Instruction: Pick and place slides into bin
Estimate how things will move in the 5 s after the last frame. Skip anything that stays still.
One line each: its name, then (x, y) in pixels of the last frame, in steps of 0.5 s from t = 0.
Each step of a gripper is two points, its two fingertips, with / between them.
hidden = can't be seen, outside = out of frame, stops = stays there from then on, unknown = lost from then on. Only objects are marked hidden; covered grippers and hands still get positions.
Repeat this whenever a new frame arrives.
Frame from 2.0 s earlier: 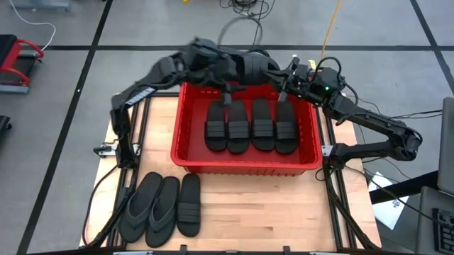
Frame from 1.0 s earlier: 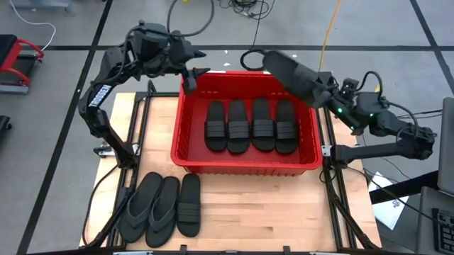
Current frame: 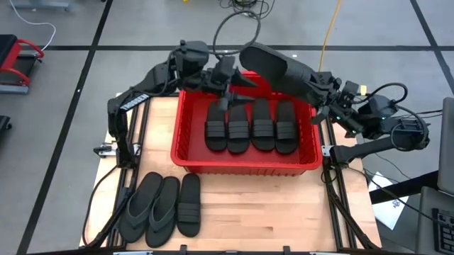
black slide sandal: (278, 72) (270, 67) (265, 63) (259, 65) (247, 72) (246, 80) (245, 85) (236, 91) (228, 94) (238, 91) (254, 78)
left gripper: (258, 85)/(255, 99) (262, 82)/(261, 98) (261, 79)/(260, 92) (253, 77)/(252, 83) (243, 74)/(240, 80) (240, 80)/(237, 85) (237, 82)/(233, 87) (229, 84)/(226, 89) (225, 86)/(221, 91) (235, 84)/(231, 89) (238, 73)/(232, 83)
right gripper: (304, 81)/(300, 88) (295, 83)/(292, 89) (288, 85)/(285, 91) (286, 86)/(283, 94) (288, 82)/(281, 92) (275, 73)/(267, 86) (264, 82)/(258, 94) (250, 88)/(244, 100) (238, 96)/(234, 103) (246, 94)/(243, 101) (259, 91)/(254, 96)

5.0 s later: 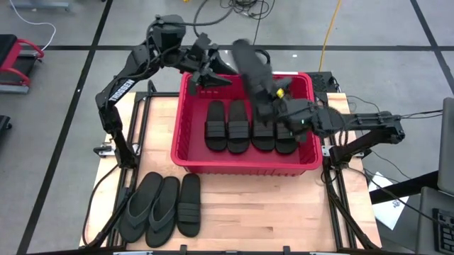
black slide sandal: (254, 78) (272, 90) (281, 103) (282, 114) (284, 122) (285, 126) stops
left gripper: (238, 73)/(232, 83) (235, 65)/(230, 77) (234, 64)/(230, 76) (233, 67)/(229, 78) (232, 69)/(228, 81) (231, 67)/(227, 78) (229, 67)/(225, 78) (227, 68)/(223, 79) (224, 67)/(220, 79) (222, 60)/(219, 74) (221, 46)/(220, 60)
right gripper: (259, 91)/(254, 96) (279, 102)/(273, 107) (287, 114)/(281, 118) (286, 122)/(280, 126) (285, 126)/(280, 130) (283, 126)/(278, 132) (279, 127)/(273, 139) (277, 127)/(269, 142) (277, 126)/(269, 140) (279, 119)/(275, 132) (283, 104)/(282, 117)

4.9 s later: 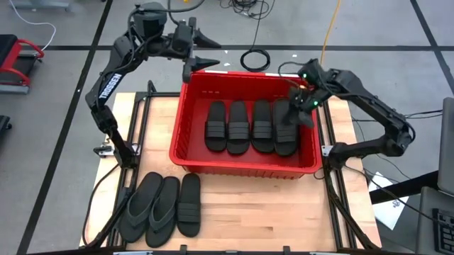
left gripper: (221, 47)/(220, 62) (218, 41)/(219, 55) (211, 40)/(212, 53) (206, 41)/(207, 54) (206, 44)/(207, 56) (206, 44)/(206, 57) (206, 44)/(206, 57) (207, 44)/(207, 57) (207, 44)/(207, 57) (207, 45)/(207, 57) (201, 40)/(201, 54)
right gripper: (284, 108)/(282, 122) (279, 97)/(280, 107) (278, 107)/(283, 120) (279, 108)/(284, 121) (281, 111)/(286, 123) (283, 118)/(289, 127) (285, 122)/(291, 129) (285, 123)/(292, 130) (285, 123)/(292, 130) (285, 123)/(292, 130) (283, 110)/(288, 117)

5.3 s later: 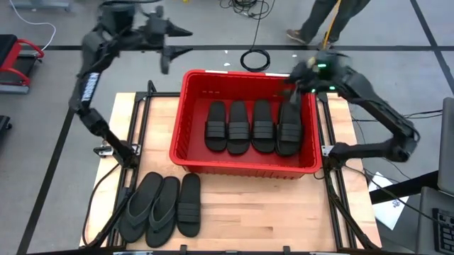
left gripper: (193, 33)/(193, 49) (181, 70)/(177, 74) (188, 91)/(184, 94) (189, 115)/(185, 118) (183, 142)/(179, 145) (177, 170)/(173, 172) (187, 186)/(178, 193) (194, 197)/(180, 205) stops
right gripper: (279, 94)/(283, 101) (264, 94)/(268, 98) (265, 124)/(270, 127) (268, 140)/(272, 143) (269, 143)/(273, 146) (270, 146)/(273, 149) (276, 153)/(280, 156) (281, 158)/(284, 161) stops

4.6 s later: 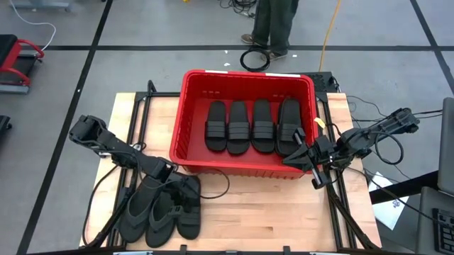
black slide sandal: (189, 208) (190, 212) (190, 214) (191, 216) (190, 217) (181, 209) (184, 149) (209, 109) (237, 99) (238, 104) (236, 109)
left gripper: (194, 197)/(180, 203) (192, 198)/(182, 204) (190, 200)/(183, 204) (194, 207)/(187, 211) (193, 210)/(186, 214) (180, 205)/(174, 209) (188, 154)/(184, 159) (214, 119)/(211, 125) (240, 109)/(236, 114) (240, 113)/(235, 118) (236, 118)/(230, 122)
right gripper: (282, 161)/(285, 164) (281, 162)/(284, 165) (280, 163)/(284, 165) (279, 163)/(283, 166) (278, 164)/(282, 166) (278, 165)/(281, 168) (277, 166)/(281, 168) (275, 140)/(277, 144) (275, 124)/(277, 128) (275, 112)/(277, 117) (262, 107)/(265, 111)

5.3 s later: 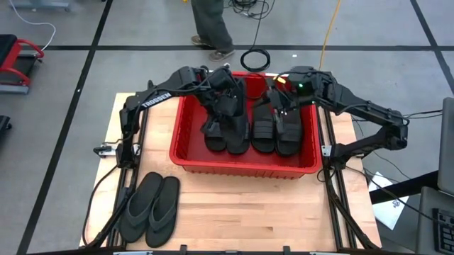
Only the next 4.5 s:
black slide sandal: (236, 112) (236, 113) (235, 115) (234, 117) (236, 118) (239, 118) (245, 118) (251, 116) stops
left gripper: (233, 120)/(228, 124) (234, 121)/(228, 125) (234, 123)/(228, 127) (235, 124)/(229, 128) (237, 125)/(232, 128) (240, 125)/(234, 128) (243, 123)/(237, 127) (246, 120)/(240, 126) (247, 114)/(240, 125) (248, 111)/(240, 123)
right gripper: (253, 106)/(257, 107) (248, 110)/(253, 113) (247, 112)/(251, 115) (246, 114)/(250, 117) (246, 116)/(251, 119) (248, 118)/(252, 121) (253, 119)/(258, 121) (260, 120)/(265, 123) (263, 120)/(268, 123) (264, 119)/(269, 122)

